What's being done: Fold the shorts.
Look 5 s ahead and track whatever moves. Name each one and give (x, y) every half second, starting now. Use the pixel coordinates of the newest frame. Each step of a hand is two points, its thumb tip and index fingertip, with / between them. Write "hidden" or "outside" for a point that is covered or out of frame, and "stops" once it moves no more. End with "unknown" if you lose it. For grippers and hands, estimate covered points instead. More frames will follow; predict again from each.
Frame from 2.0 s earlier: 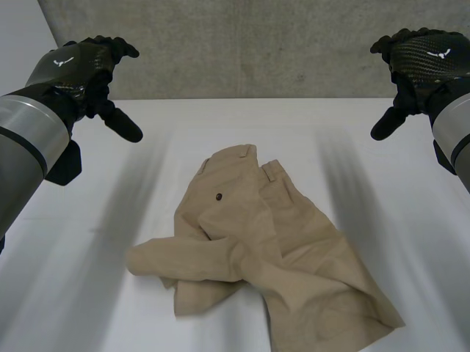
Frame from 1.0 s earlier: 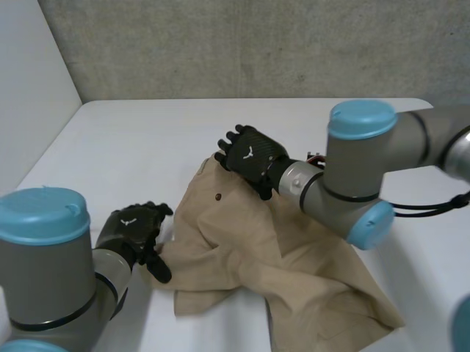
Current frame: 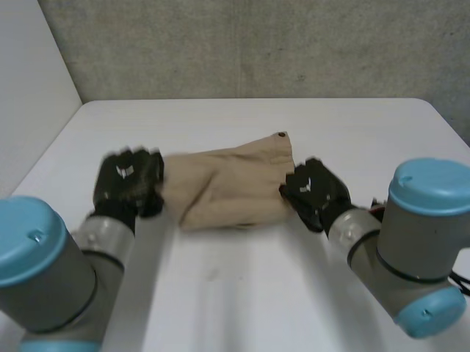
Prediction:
khaki shorts: (229, 186) (239, 208) (239, 208) (235, 206) (231, 205) (228, 205) (231, 211) (235, 217) (239, 225) stops
left robot hand: (156, 205)/(159, 176) (141, 254)/(151, 170) (159, 213)/(166, 148) (159, 193)/(166, 146) (158, 173)/(166, 143) (158, 161)/(166, 145) (157, 176)/(164, 162) (157, 191)/(162, 179) (155, 219)/(159, 209) (126, 243)/(142, 177) (135, 271)/(142, 212)
right robot hand: (303, 213)/(283, 193) (352, 236)/(307, 172) (316, 204)/(295, 148) (302, 205)/(281, 150) (287, 206)/(267, 153) (277, 208)/(258, 158) (283, 215)/(264, 175) (289, 222)/(270, 192) (296, 246)/(276, 224) (355, 228)/(328, 177) (340, 254)/(311, 211)

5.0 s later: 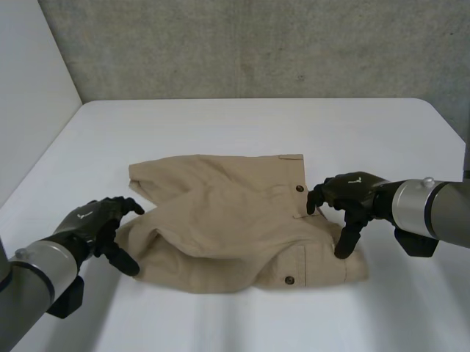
khaki shorts: (239, 225) (241, 194) (243, 162) (245, 131) (224, 159) (236, 188) (237, 201) (236, 205) (236, 207) (237, 204) (242, 195)
left robot hand: (135, 271)/(142, 212) (133, 204)/(139, 158) (132, 136)/(136, 104) (130, 68)/(133, 50) (123, 129)/(129, 114) (140, 200)/(153, 156) (141, 263)/(154, 214) (146, 296)/(159, 242) (154, 321)/(166, 260) (152, 290)/(158, 262) (143, 251)/(150, 231)
right robot hand: (340, 254)/(311, 211) (348, 191)/(324, 154) (357, 129)/(338, 97) (365, 66)/(351, 40) (351, 132)/(336, 108) (345, 201)/(331, 176) (347, 224)/(333, 198) (346, 229)/(333, 204) (344, 234)/(332, 208) stops

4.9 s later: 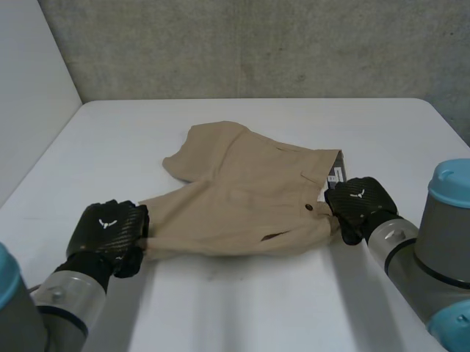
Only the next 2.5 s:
khaki shorts: (239, 194) (251, 196) (262, 198) (273, 199) stops
left robot hand: (137, 258)/(144, 238) (163, 221)/(172, 201) (189, 183)/(200, 164) (215, 146)/(228, 126) (187, 141)/(203, 91) (178, 172)/(192, 114)
right robot hand: (347, 238)/(333, 211) (348, 220)/(336, 195) (349, 201)/(339, 179) (350, 183)/(342, 163) (361, 191)/(350, 142) (363, 231)/(351, 170)

